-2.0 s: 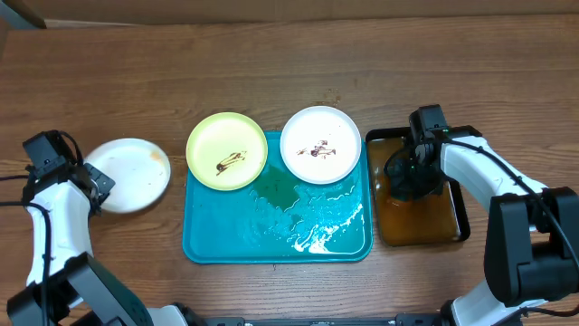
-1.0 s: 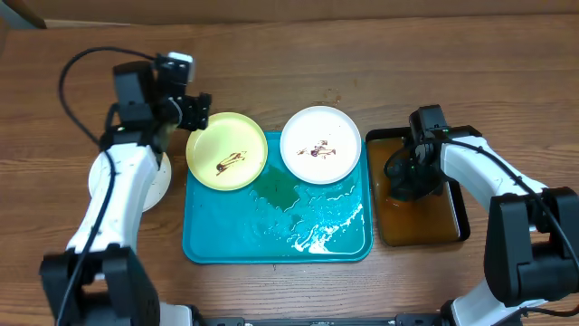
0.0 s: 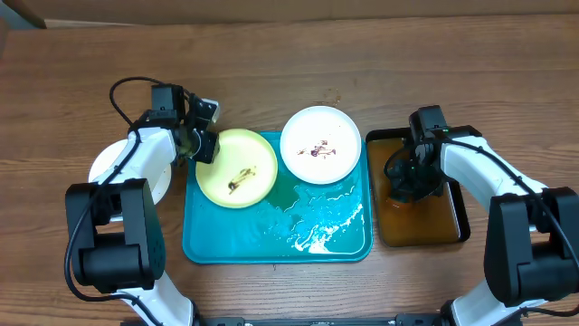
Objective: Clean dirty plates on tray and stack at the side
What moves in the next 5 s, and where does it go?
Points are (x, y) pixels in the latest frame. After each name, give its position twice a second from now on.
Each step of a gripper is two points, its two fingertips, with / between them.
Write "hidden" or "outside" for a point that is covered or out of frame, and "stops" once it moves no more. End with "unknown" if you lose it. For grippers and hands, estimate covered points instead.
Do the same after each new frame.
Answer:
yellow plate: (236, 168) (242, 180) (254, 185) (261, 193) (262, 200) (262, 199) (263, 198) (263, 196) (263, 196) (262, 197) (265, 193)
green and yellow sponge: (401, 193) (401, 195) (401, 195) (402, 194) (403, 194) (388, 193) (350, 186) (312, 178) (288, 191) (266, 208) (277, 201)
robot's left gripper: (204, 146)/(216, 149) (203, 170)/(221, 170) (223, 178)/(223, 178) (223, 198)/(223, 198) (223, 205)/(223, 205) stops
robot's right gripper: (402, 194)/(402, 194) (403, 196)/(403, 196) (403, 196)/(403, 196) (404, 199)/(404, 199) (408, 181)/(408, 181) (401, 193)/(401, 193) (400, 180)/(400, 180) (326, 170)/(326, 170) (277, 198)/(277, 198) (273, 209)/(273, 209) (283, 194)/(283, 194)

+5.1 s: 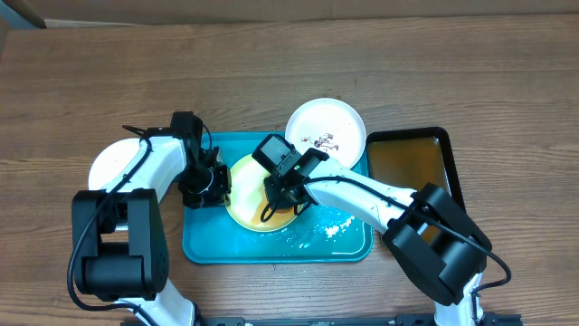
yellow plate: (266, 192) (265, 199) (267, 196) (268, 195) (269, 196) (268, 195) (267, 194) (267, 194) (267, 193) (263, 191) (238, 171)
green and yellow sponge: (280, 199) (259, 214) (275, 201) (282, 190) (284, 188) (278, 191) (274, 194) (275, 196) (276, 199) (288, 185) (348, 160)
robot's left gripper: (226, 204)/(226, 204) (226, 205)/(226, 205) (227, 205)/(227, 205) (228, 205)/(228, 205) (228, 205)/(228, 205) (227, 205)/(227, 205) (227, 205)/(227, 205) (227, 205)/(227, 205) (227, 205)/(227, 205) (225, 204)/(225, 204) (192, 171)/(192, 171)
robot's right gripper: (287, 197)/(287, 197) (260, 215)/(260, 215) (283, 192)/(283, 192) (296, 190)/(296, 190) (294, 182)/(294, 182) (293, 191)/(293, 191) (273, 204)/(274, 204) (272, 199)/(272, 199) (269, 208)/(269, 208) (304, 179)/(304, 179) (360, 151)/(360, 151)

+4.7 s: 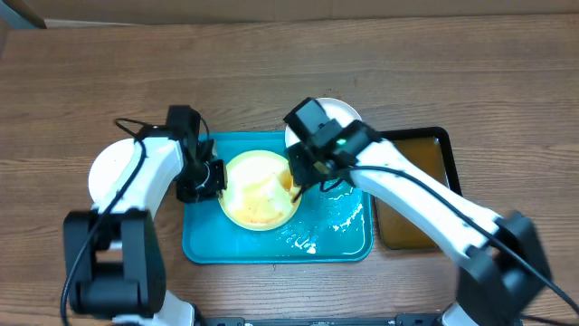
yellow plate: (260, 190) (223, 158) (213, 148) (218, 143) (220, 144) (229, 161) (230, 162) (228, 159) (203, 165) (168, 171) (131, 176)
green and yellow sponge: (297, 175) (383, 149) (402, 174) (397, 183) (399, 188) (393, 184) (394, 183) (400, 167) (405, 169) (410, 165) (415, 158)
black tub of brown water: (418, 188) (418, 188) (418, 188) (418, 188) (418, 188) (415, 181) (414, 176) stops
robot's left gripper: (217, 194)/(217, 194) (180, 164)/(180, 164) (179, 150)/(179, 150) (191, 139)/(191, 139) (187, 140)/(187, 140) (205, 146)/(205, 147) (197, 145)/(197, 145) (190, 148)/(190, 148) (177, 153)/(177, 153) (98, 172)/(98, 172) (77, 199)/(90, 189)
robot's right gripper: (309, 168)/(309, 168) (391, 147)/(391, 147) (405, 172)/(405, 172) (397, 183)/(397, 183) (405, 185)/(405, 185) (397, 193)/(397, 193) (397, 188)/(397, 188) (403, 168)/(403, 168) (406, 172)/(406, 172) (413, 177)/(413, 177) (419, 169)/(419, 169)

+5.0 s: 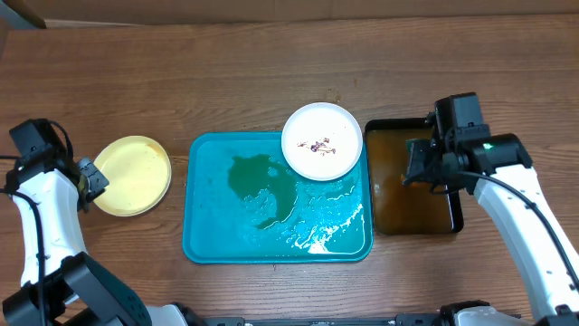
pinkish white plate: (322, 141) (322, 141) (322, 141) (322, 141) (322, 141) (322, 143) (317, 154) (302, 178) stops
green and yellow sponge: (415, 158) (416, 158) (416, 158) (416, 158) (416, 158) (416, 158) (415, 161) (411, 166) (402, 174) (383, 178) (323, 165)
robot's left gripper: (77, 199)/(90, 189) (141, 154)/(176, 139) (250, 101)/(285, 111) (277, 74)/(314, 90) (284, 108)/(306, 118) (287, 123)/(296, 126) (274, 154)/(274, 154) (262, 172)/(262, 172) stops
robot's right gripper: (419, 169)/(419, 169) (420, 169)/(420, 169) (420, 169)/(420, 169) (420, 169)/(420, 169) (420, 170)/(420, 170) (420, 171)/(420, 171) (420, 171)/(420, 171) (413, 171)/(414, 171) (399, 183)/(399, 183) (394, 172)/(395, 172) (327, 168)/(327, 168)

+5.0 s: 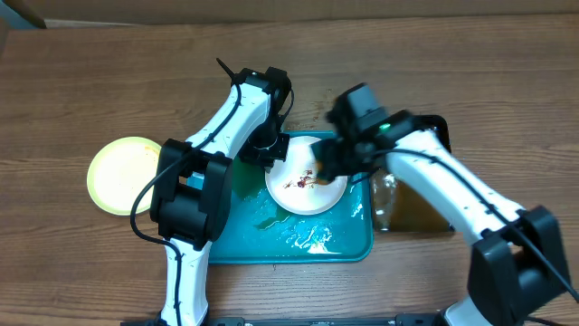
green and yellow sponge: (323, 165) (295, 177) (292, 183) (305, 181) (324, 173) (332, 174) (324, 179) (317, 179) (315, 179) (315, 178) (320, 176)
robot's right gripper: (327, 168)/(327, 168) (297, 178)/(297, 178) (295, 184)/(296, 184) (318, 186)/(318, 186) (335, 174)/(335, 174) (336, 174)/(336, 174) (323, 179)/(323, 179) (329, 161)/(329, 161) (334, 173)/(334, 173) (310, 192)/(310, 192) (329, 168)/(329, 168)

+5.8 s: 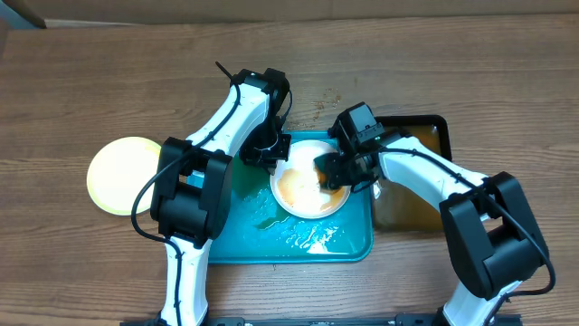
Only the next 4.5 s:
pinkish white plate: (310, 179) (311, 178) (311, 177) (311, 177) (309, 175) (300, 165) (280, 159) (265, 177) (256, 196) (255, 197)
green and yellow sponge: (327, 173) (312, 177) (307, 176) (319, 177) (357, 162) (396, 152) (407, 171) (405, 183) stops
robot's left gripper: (272, 173)/(272, 173) (272, 173)/(272, 173) (272, 173)/(272, 173) (272, 173)/(272, 173) (272, 173)/(272, 173) (261, 159)/(261, 159) (239, 141)/(240, 141) (234, 163)/(234, 163) (231, 173)/(231, 173) (227, 165)/(242, 168)
robot's right gripper: (329, 181)/(329, 181) (315, 198)/(315, 198) (308, 184)/(308, 184) (320, 180)/(320, 180) (356, 168)/(356, 168) (413, 149)/(413, 149) (410, 180)/(410, 181) (410, 185)/(410, 185) stops

